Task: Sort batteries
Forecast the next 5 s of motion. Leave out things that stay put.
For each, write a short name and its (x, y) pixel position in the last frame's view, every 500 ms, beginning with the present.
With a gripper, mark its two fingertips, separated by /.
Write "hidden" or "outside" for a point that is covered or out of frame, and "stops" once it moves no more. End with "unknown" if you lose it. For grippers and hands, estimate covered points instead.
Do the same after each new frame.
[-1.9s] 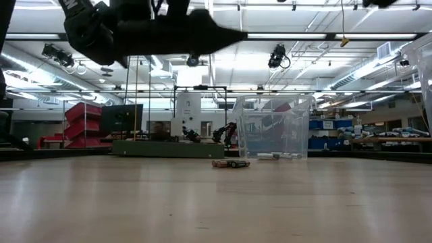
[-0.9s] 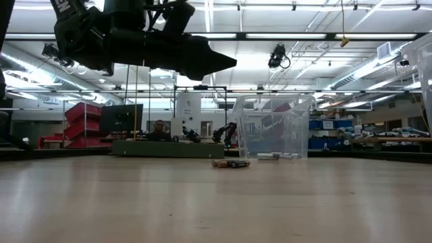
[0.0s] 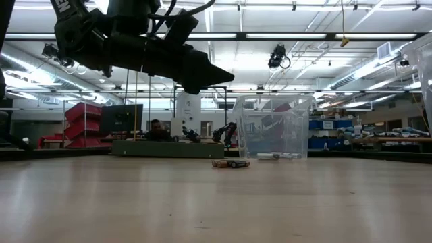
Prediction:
robot's left gripper: (226, 72)/(233, 76) (224, 89)/(229, 94) (222, 124)/(223, 127) (218, 153)/(219, 159) (213, 158)/(215, 165) (211, 162)/(212, 165) (207, 158)/(208, 158) (212, 149)/(212, 149) (217, 149)/(217, 151) (209, 161)/(210, 165) (209, 164)/(209, 167)
robot's right gripper: outside outside (339, 5)/(335, 13) outside (284, 14)/(283, 16) (266, 14)/(266, 16) (262, 13)/(263, 15) (262, 12)/(262, 14) (261, 15)/(261, 17) (259, 21)/(259, 23) (257, 20)/(258, 22)

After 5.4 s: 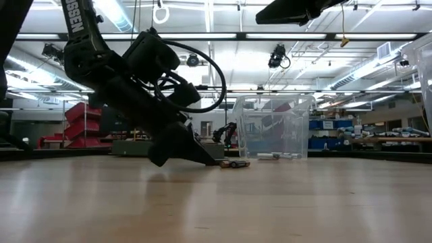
black and copper battery: (216, 162) (215, 161) (213, 161) (214, 161) (217, 161) (219, 160) (227, 143) (234, 132) (242, 103) (251, 42) (248, 13)
robot's left gripper: (210, 162)/(210, 163) (221, 109)/(221, 109) (208, 157)/(210, 161) (203, 167)/(205, 172) (203, 171)/(203, 171) (211, 161)/(211, 161) (219, 144)/(219, 144) (224, 132)/(224, 132) (233, 110)/(233, 110) (242, 43)/(242, 43) (240, 24)/(240, 24)
robot's right gripper: (258, 20)/(258, 22) (249, 36)/(249, 38) (243, 40)/(243, 42) (242, 40)/(243, 42) (242, 40)/(243, 42) (243, 42)/(244, 43) (243, 42)/(243, 43) (241, 35)/(243, 36) (253, 4)/(253, 4) outside outside

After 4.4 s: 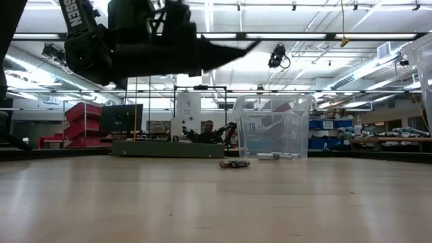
black and copper battery: (251, 47) (249, 19) (246, 6) hidden hidden hidden hidden hidden hidden hidden hidden
robot's left gripper: (243, 55)/(243, 55) (240, 25)/(240, 24) (237, 14)/(237, 14) (236, 9)/(236, 9) outside outside (250, 48)/(250, 41) (250, 48)/(250, 42) (250, 57)/(251, 52) (246, 93)/(247, 89) (217, 154)/(212, 155)
robot's right gripper: outside outside outside outside outside outside outside outside outside (380, 20)/(380, 20) (313, 15)/(313, 15)

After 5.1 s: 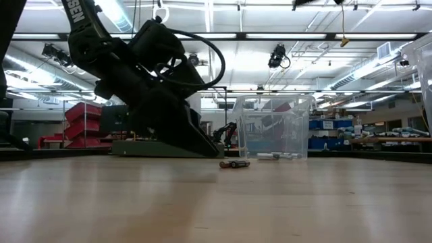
black and copper battery: (229, 164) (229, 164) (229, 164) (229, 164) (229, 164) (231, 163) (229, 149) (232, 57) (224, 22) (224, 20) (231, 16)
black and copper battery: (240, 164) (240, 164) (240, 164) (240, 164) (240, 164) (240, 164) (248, 166) (253, 169) (259, 172) (264, 175) (269, 178)
robot's left gripper: (217, 153)/(213, 154) (216, 163)/(219, 165) (218, 164)/(221, 166) (214, 162)/(220, 166) (222, 158)/(226, 160) (222, 166)/(224, 168) (218, 160)/(218, 161) (225, 61)/(226, 61) (219, 27)/(219, 27) (221, 23)/(222, 23) (221, 34)/(224, 33)
robot's right gripper: (300, 6)/(300, 6) (297, 14)/(297, 14) (292, 24)/(292, 24) (291, 25)/(291, 25) (291, 37)/(291, 37) (290, 41)/(290, 41) (283, 37)/(283, 37) (255, 10)/(256, 10) (230, 6)/(231, 10) (220, 18)/(221, 21) (224, 13)/(224, 13)

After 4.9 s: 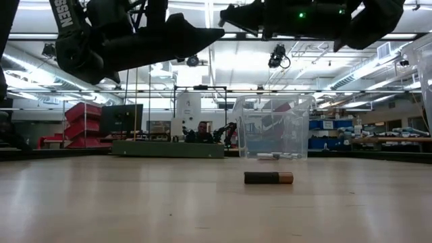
black and copper battery: (225, 17) (268, 12) hidden hidden hidden hidden hidden hidden hidden hidden hidden
black and copper battery: (269, 178) (274, 181) (280, 184) (281, 185) (279, 184) (279, 184) (279, 184) (279, 184) (278, 182) (276, 78) hidden
robot's left gripper: (221, 33)/(224, 31) (222, 55)/(227, 55) (228, 64)/(228, 63) (223, 43)/(218, 37) (223, 54)/(212, 39) (266, 122)/(262, 117) (251, 179)/(249, 185) (269, 178)/(272, 185) (266, 186)/(267, 186) (280, 105)/(281, 105) outside
robot's right gripper: (222, 15)/(222, 16) (254, 11)/(254, 11) outside outside outside outside outside outside outside outside outside

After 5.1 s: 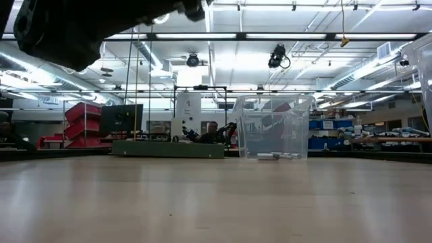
robot's left gripper: outside outside outside outside outside (232, 6)/outside (224, 15)/(232, 9) (223, 16)/(232, 11) (223, 17)/(232, 11) (224, 17)/(232, 12) (224, 20)/(232, 15)

